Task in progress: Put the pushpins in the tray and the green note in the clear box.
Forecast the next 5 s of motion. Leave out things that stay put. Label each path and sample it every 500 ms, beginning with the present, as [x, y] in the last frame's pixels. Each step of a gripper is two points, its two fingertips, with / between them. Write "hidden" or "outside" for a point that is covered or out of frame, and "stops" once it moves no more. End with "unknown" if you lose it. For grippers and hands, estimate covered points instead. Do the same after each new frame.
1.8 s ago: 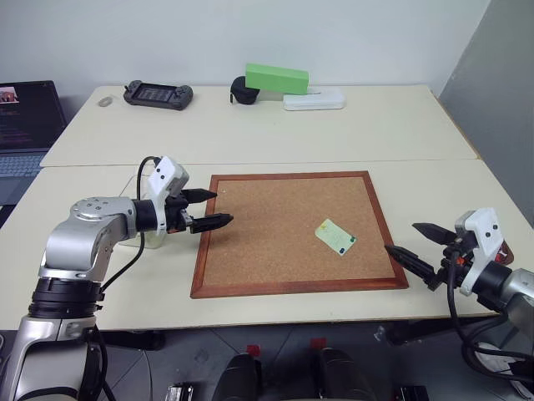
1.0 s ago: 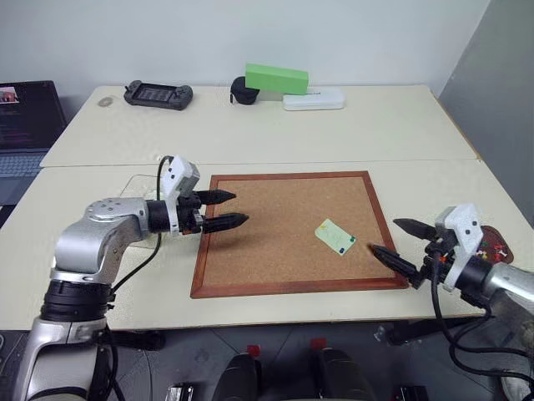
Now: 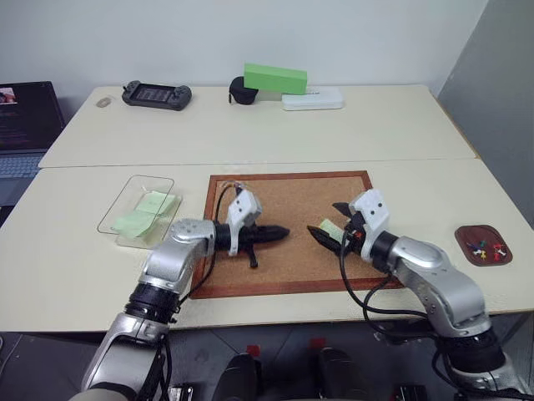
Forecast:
yellow pushpin: [325, 224] [325, 224] hidden hidden hidden hidden hidden hidden [473, 230] stops
left gripper: [289, 231]/[290, 232] [289, 242]/[290, 244] stops
right gripper: [332, 205]/[307, 226] [330, 212]/[310, 228] [323, 219]/[316, 225] [321, 219]/[317, 223] [316, 213]/[313, 216] [396, 216]/[394, 219] [483, 223]/[480, 225] [488, 225]/[479, 228] [492, 226]/[478, 231] [461, 226]/[444, 235] [380, 228]/[364, 245]

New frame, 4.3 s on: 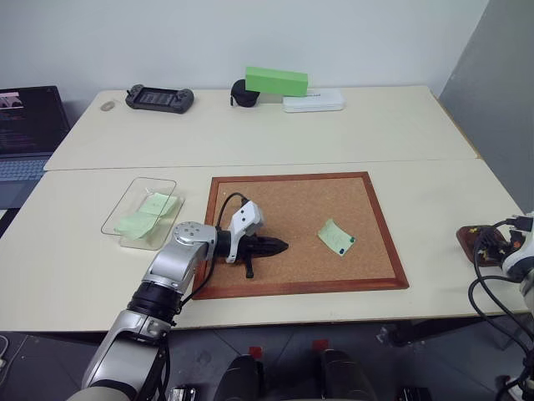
right gripper: [494, 226]/[476, 231] [413, 228]/[396, 241] [361, 230]/[348, 246] [355, 231]/[347, 242] [349, 233]/[346, 238] [353, 227]/[352, 229] [390, 216]/[388, 218] [489, 224]/[486, 226] [492, 226]/[484, 227] [494, 228]/[482, 228] [490, 221]/[471, 222]

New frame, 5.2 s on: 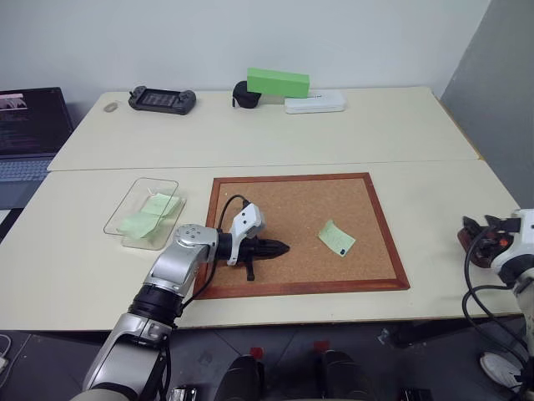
green paper note: [336, 237] [336, 237] [336, 237] [335, 235] [334, 232] [333, 230] [331, 220] [323, 215] stops
left gripper: [289, 246]/[290, 248] [290, 246]/[290, 248] [289, 246]/[290, 248] [288, 248]/[289, 250] [288, 249]/[289, 251] [291, 242]/[293, 247] [309, 204]/[316, 226] [323, 211]/[326, 241] [327, 216]/[326, 235] [327, 217]/[325, 220] [321, 202]/[321, 204]
right gripper: [485, 216]/[463, 217] [362, 234]/[350, 250] [340, 241]/[331, 257] [339, 236]/[333, 247] [338, 231]/[335, 236] [338, 226]/[337, 228] [340, 209]/[338, 212] [332, 197]/[330, 200] [328, 195]/[327, 198] [330, 194]/[328, 198] [334, 193]/[331, 196]

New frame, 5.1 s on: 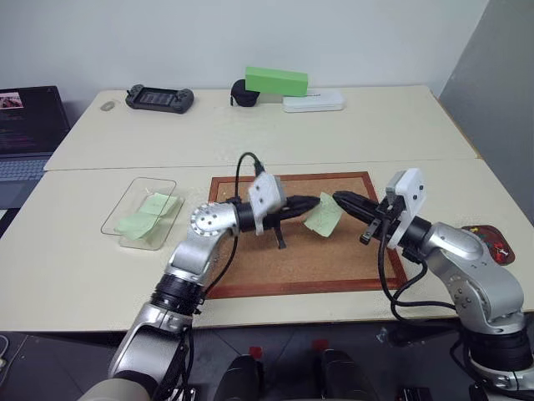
green paper note: [325, 215] [330, 211] [321, 226] [320, 231] [323, 236] [332, 237] [342, 239] [351, 243] [351, 249] [349, 248] [340, 241]
left gripper: [320, 199]/[320, 201] [311, 198]/[314, 206] [310, 206]/[315, 221] [314, 215]/[319, 226] [315, 221]/[320, 226] [325, 221]/[330, 228] [336, 222]/[341, 230] [347, 226]/[352, 234] [348, 234]/[352, 240] [346, 234]/[350, 240] [335, 225]/[340, 231]
right gripper: [335, 192]/[332, 195] [340, 190]/[339, 193] [328, 203]/[325, 207] [322, 204]/[320, 208] [320, 204]/[319, 208] [383, 204]/[381, 208] [445, 204]/[442, 207] [496, 225]/[493, 228] [493, 232]/[489, 235] [489, 221]/[479, 221] [482, 213]/[444, 215]

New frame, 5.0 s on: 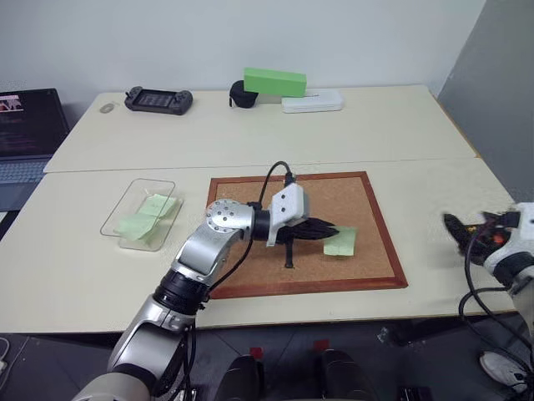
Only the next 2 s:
yellow pushpin: [473, 230] hidden hidden hidden [484, 237]
green paper note: [340, 241] [260, 170] [178, 166] hidden hidden
left gripper: [335, 225]/[340, 231] [253, 161]/[257, 165] [167, 160]/[171, 160] [153, 167]/[169, 167] [165, 166]/[201, 166]
right gripper: [482, 213]/[444, 215] [379, 185]/[351, 212] [335, 188]/[315, 223] [335, 191]/[315, 224] [343, 191]/[320, 221]

